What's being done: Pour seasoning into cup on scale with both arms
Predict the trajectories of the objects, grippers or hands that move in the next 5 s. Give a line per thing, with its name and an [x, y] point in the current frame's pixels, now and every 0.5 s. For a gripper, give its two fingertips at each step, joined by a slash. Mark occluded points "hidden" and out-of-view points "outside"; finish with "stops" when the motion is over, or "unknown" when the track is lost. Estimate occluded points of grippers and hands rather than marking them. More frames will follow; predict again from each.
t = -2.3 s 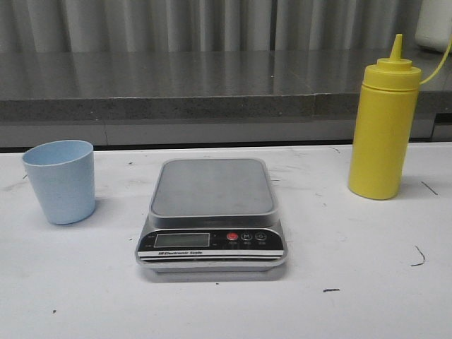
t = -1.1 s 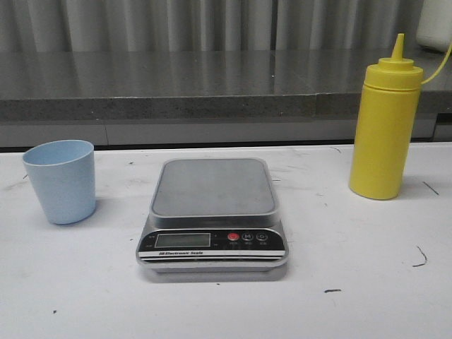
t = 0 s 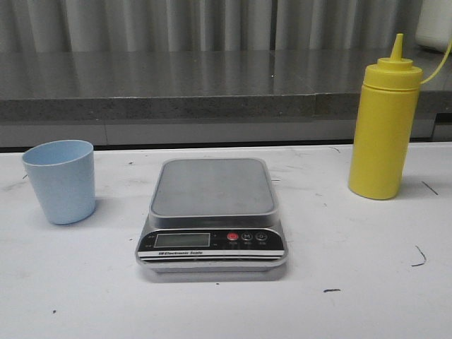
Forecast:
light blue plastic cup: [61, 182] [61, 182] [61, 182] [61, 182] [62, 181] [63, 181] [104, 158] [178, 118] [206, 134] [209, 143] [209, 143]
robot's left gripper: outside outside outside [1, 122]/[43, 123] [22, 160]/[58, 163] [33, 163]/[42, 163] [50, 121]/[52, 121] [155, 75]/[157, 76] [185, 122]/[187, 123] [170, 96]/[194, 99] outside

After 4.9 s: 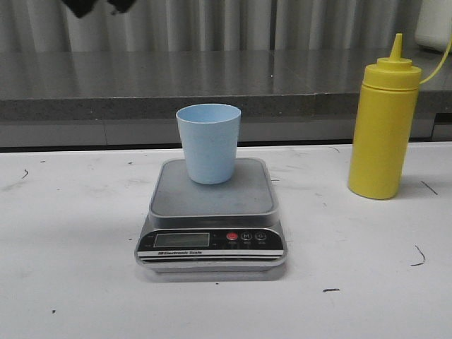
yellow squeeze bottle: [383, 127] [383, 127] [383, 127] [383, 127] [383, 127] [383, 127] [383, 127] [380, 126] [355, 75] [325, 19] [310, 51]
robot's left gripper: [84, 3]/[114, 2] outside outside stops
robot's right gripper: outside outside outside outside [434, 103]/outside [383, 143]/[436, 146] [356, 134]/[404, 137] [353, 140]/[389, 141] [359, 71]/[394, 56] [317, 46]/[335, 7] [324, 76]/[322, 35]

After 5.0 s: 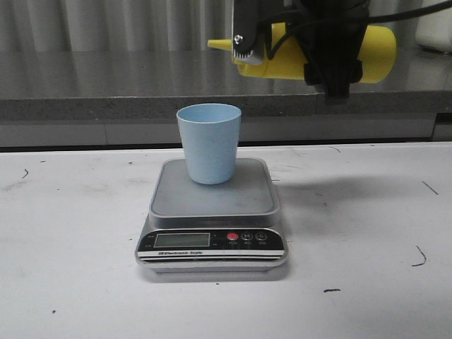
yellow squeeze bottle: [311, 51] [301, 55] [338, 44] [375, 33] [391, 46] [376, 92] [368, 124] [375, 131] stops
robot's right gripper: [324, 77]/[323, 36] [321, 73]/[305, 36] [322, 74]/[311, 35] [319, 61]/[342, 26] [383, 62]/[423, 51] [347, 112]/[381, 107] [340, 144]/[373, 139] [344, 143]/[386, 140] [387, 157]/[441, 150] outside outside

